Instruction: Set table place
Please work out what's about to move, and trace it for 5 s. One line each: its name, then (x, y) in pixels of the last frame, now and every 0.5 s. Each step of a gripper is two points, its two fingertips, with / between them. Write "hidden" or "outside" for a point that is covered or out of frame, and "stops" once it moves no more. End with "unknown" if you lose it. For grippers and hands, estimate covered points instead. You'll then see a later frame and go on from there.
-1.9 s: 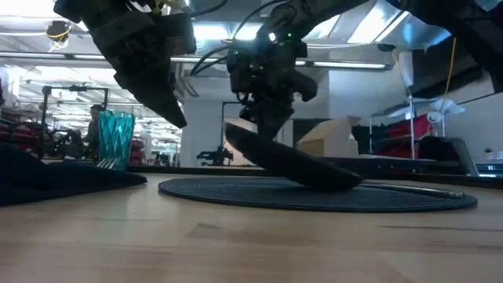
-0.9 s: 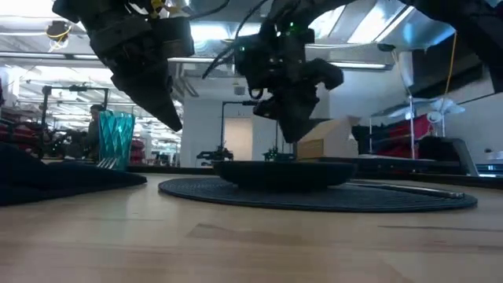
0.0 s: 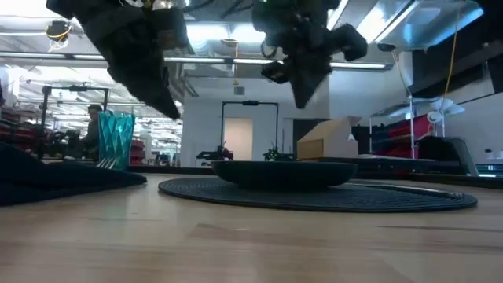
left gripper: (175, 120)/(180, 116) (185, 103)/(189, 99) (187, 105)/(193, 100) (189, 106)/(194, 102) (190, 107)/(195, 103) (189, 107)/(194, 103) (189, 107)/(194, 103) (189, 107)/(194, 103) (189, 107)/(194, 103) (190, 107)/(195, 103) (194, 108)/(199, 103)
right gripper: (299, 109)/(303, 106) (333, 113)/(335, 108) (362, 116)/(362, 111) (465, 125)/(460, 120) outside outside outside outside outside outside outside

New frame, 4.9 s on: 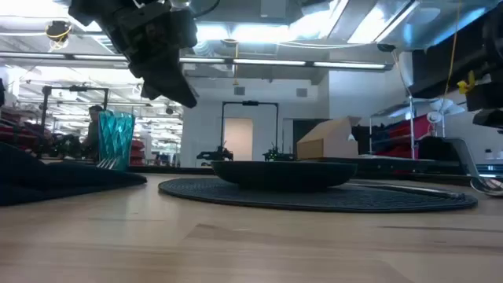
silver spoon: (499, 188) (499, 188) (499, 188) (499, 188) (499, 188) (499, 188) (494, 188) (474, 182) (444, 171) (420, 169) (404, 179)
left gripper: (192, 108)/(196, 104) (204, 105)/(210, 100) (193, 114)/(199, 110) (186, 121)/(191, 117) (185, 122)/(190, 118) (184, 123)/(189, 119) stops
right gripper: outside outside outside (501, 184)/(487, 179) (501, 180)/(496, 174) (501, 192)/(498, 185) (501, 196)/(496, 190) (480, 185)/(473, 180) (432, 165)/(425, 162) (404, 161)/(398, 159) (392, 167)/(383, 164)

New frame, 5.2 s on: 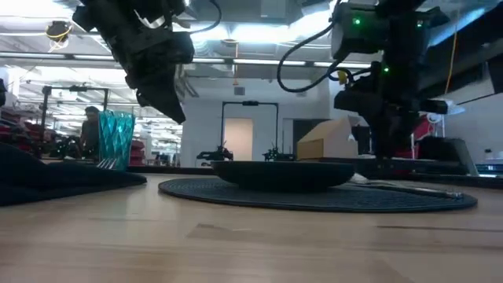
dark round placemat: (317, 194) (317, 194) (319, 194) (321, 195) (323, 195) (323, 195) (323, 195) (332, 196) (333, 197) (332, 197) (329, 197)
silver knife: (407, 189) (407, 189) (408, 189) (410, 189) (412, 190) (412, 190) (412, 190) (424, 192) (429, 193) (428, 193) (424, 193)
silver spoon: (399, 186) (399, 186) (400, 186) (409, 186) (421, 186) (415, 186) (415, 186) (431, 188) (438, 189) (436, 189) (432, 189)
left gripper: (180, 124)/(186, 120) (178, 124)/(184, 121) (178, 124)/(184, 121) (177, 125)/(182, 122) (177, 125)/(182, 122) (178, 126)/(183, 123) (160, 147)/(165, 145) (155, 156)/(161, 153) (142, 146)/(147, 143) (121, 154)/(128, 151) (121, 173)/(131, 170)
right gripper: (390, 171)/(380, 168) (391, 182)/(376, 181) (388, 185)/(380, 183) (400, 186)/(395, 185) (417, 188)/(411, 186) (409, 175)/(402, 172) (434, 188)/(429, 186) (461, 194)/(456, 192) (471, 197)/(466, 194) (469, 197)/(464, 195) (464, 197)/(460, 194)

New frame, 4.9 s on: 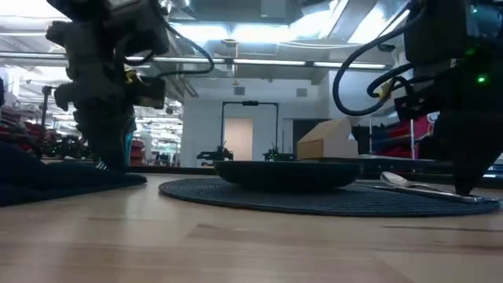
dark blue cloth napkin: (49, 177) (49, 177) (49, 177) (49, 177) (50, 177) (65, 179) (79, 180) (83, 180) stops
silver fork: (101, 167) (101, 167) (101, 167) (101, 167) hidden hidden hidden hidden hidden (138, 167) (138, 167)
left gripper: (116, 172)/(126, 170) (134, 173)/(142, 171) (112, 172)/(122, 170) (108, 173)/(118, 171) (104, 174)/(115, 173) (123, 176)/(134, 174) (136, 176)/(146, 174) (140, 176)/(150, 174) (146, 177)/(155, 174) (153, 174)/(161, 171) (160, 172)/(167, 170)
right gripper: (464, 197)/(460, 194) (464, 197)/(460, 194) (464, 197)/(460, 194) (464, 197)/(460, 194) (464, 197)/(459, 194) (463, 197)/(458, 194) (462, 197)/(458, 194) (461, 197)/(456, 194) (461, 197)/(456, 194) (461, 197)/(456, 194) (451, 174)/(445, 171)

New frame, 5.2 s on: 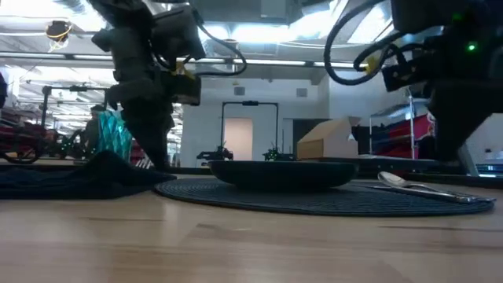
teal translucent cup: (116, 141) (116, 141) (116, 141) (116, 141) (116, 141) (120, 140) (128, 137) (136, 135) (162, 129) (202, 120) (222, 116)
left gripper: (162, 172)/(169, 170) (159, 149)/(163, 146) (145, 125)/(149, 121) (133, 108)/(137, 105) (127, 106)/(131, 103) (130, 112)/(134, 108) (136, 119)/(140, 114) (142, 125)/(145, 120) (164, 118)/(166, 114) (201, 106)/(199, 102) (219, 101)/(216, 97)
right gripper: (446, 163)/(440, 160) (418, 150)/(413, 146) (398, 143)/(394, 138) (388, 143)/(385, 138) (387, 142)/(384, 138) (386, 139)/(383, 134) (384, 132)/(381, 127) (383, 126)/(379, 121) (386, 97)/(383, 92) (398, 68)/(394, 63) (380, 70)/(378, 66)

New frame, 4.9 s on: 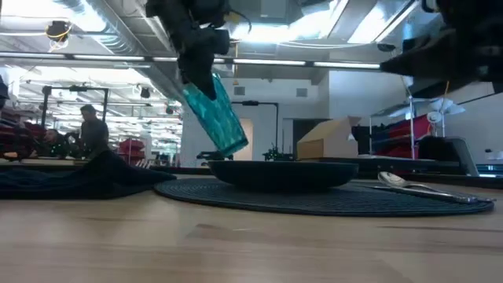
teal translucent cup: (217, 115) (243, 119) (266, 126) (259, 131) (253, 137) (250, 140) stops
left gripper: (214, 101)/(211, 96) (240, 104)/(238, 99) (265, 114)/(262, 108) (259, 120)/(257, 115) (253, 126)/(253, 121) (254, 125)/(254, 120) (263, 114)/(261, 109) (255, 98)/(255, 94) (250, 97)/(249, 93) (221, 106)/(223, 101) (223, 121)/(226, 116)
right gripper: (382, 70)/(380, 65) (374, 72)/(373, 67) (374, 73)/(373, 68) (373, 72)/(373, 68) (372, 72)/(372, 67) (372, 72)/(372, 67) (372, 72)/(372, 67) (373, 73)/(373, 68) (373, 74)/(373, 70) stops

